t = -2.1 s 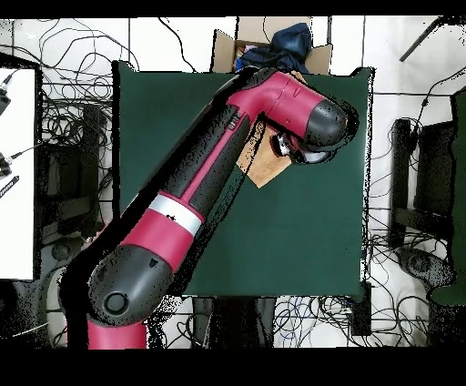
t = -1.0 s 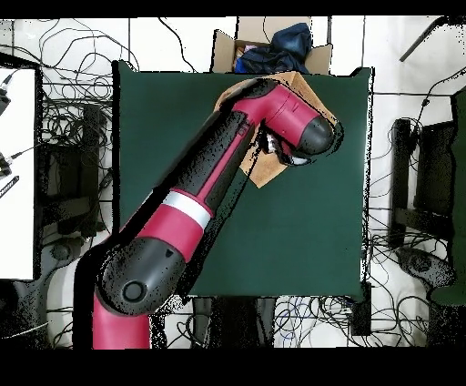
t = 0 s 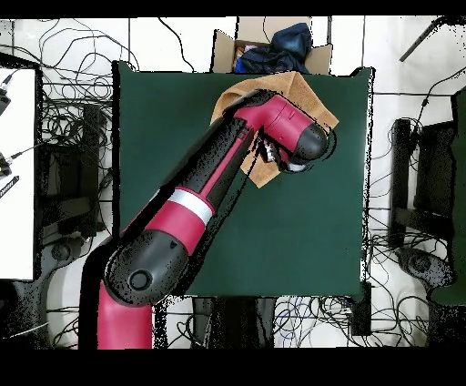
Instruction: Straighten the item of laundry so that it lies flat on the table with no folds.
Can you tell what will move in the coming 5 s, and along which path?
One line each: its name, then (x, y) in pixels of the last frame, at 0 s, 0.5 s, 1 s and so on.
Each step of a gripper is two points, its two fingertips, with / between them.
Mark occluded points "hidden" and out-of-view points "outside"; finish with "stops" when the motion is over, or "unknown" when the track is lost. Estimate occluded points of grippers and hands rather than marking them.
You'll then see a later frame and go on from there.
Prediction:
gripper: (265, 152)/(276, 148) (263, 158)/(274, 154) (261, 159)/(273, 155) (258, 166)/(269, 162) (262, 170)/(273, 165) (262, 170)/(273, 165) (267, 168)/(269, 168) (268, 168)/(268, 168) (266, 170)/(269, 168) (260, 173)/(271, 168) (259, 174)/(270, 169)

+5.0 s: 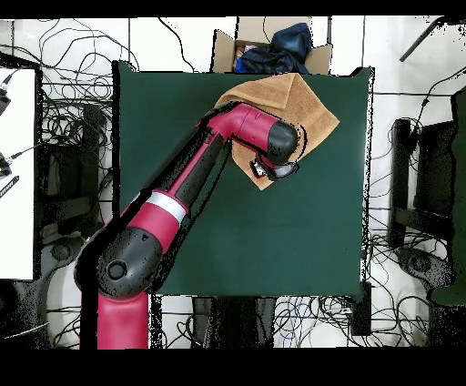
gripper: (259, 174)/(270, 169) (262, 174)/(268, 170) (265, 172)/(265, 172) (265, 173)/(265, 173) (261, 184)/(261, 184) (255, 198)/(255, 198) (268, 182)/(268, 182) (277, 158)/(277, 158) (276, 144)/(276, 144) (270, 142)/(270, 142) (264, 149)/(264, 149)

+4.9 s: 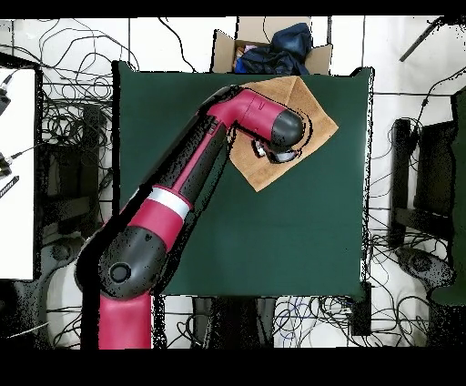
tan towel: (272, 129) (272, 129) (272, 129) (270, 132) (268, 137) (267, 141) (267, 143) (267, 144) (267, 149) (268, 154) (269, 159)
gripper: (266, 146)/(266, 146) (263, 150)/(263, 150) (263, 151)/(263, 151) (261, 156)/(261, 156) (254, 169)/(254, 169) (251, 175)/(251, 175) (252, 177)/(252, 177) (252, 179)/(252, 179) (255, 185)/(255, 185) (264, 197)/(264, 197) (267, 199)/(267, 199)

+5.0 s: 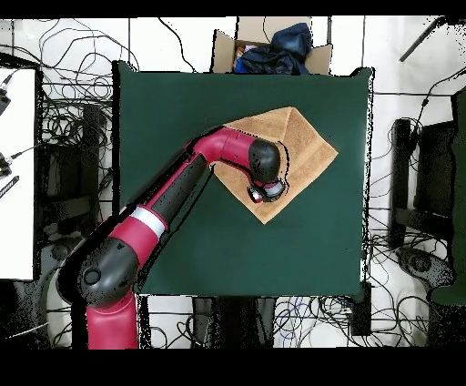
gripper: (267, 199)/(267, 199) (267, 200)/(267, 200) (268, 197)/(268, 197) (271, 178)/(271, 178) (271, 159)/(271, 159) (272, 150)/(272, 150) (269, 148)/(269, 148) (261, 154)/(261, 154) stops

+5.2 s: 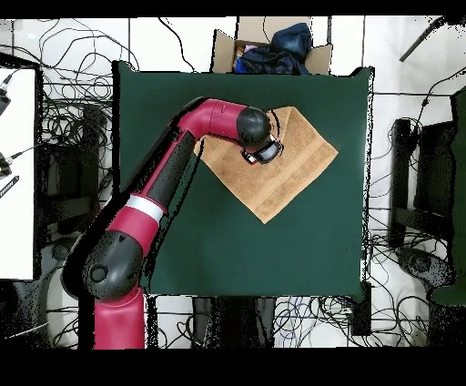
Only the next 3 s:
tan towel: (267, 158) (266, 159) (263, 166) (262, 178) (262, 187) stops
gripper: (261, 154)/(261, 154) (260, 156)/(260, 156) (258, 164)/(258, 164) (257, 179)/(257, 179) (258, 184)/(258, 184) (259, 185)/(259, 185) (261, 189)/(261, 189)

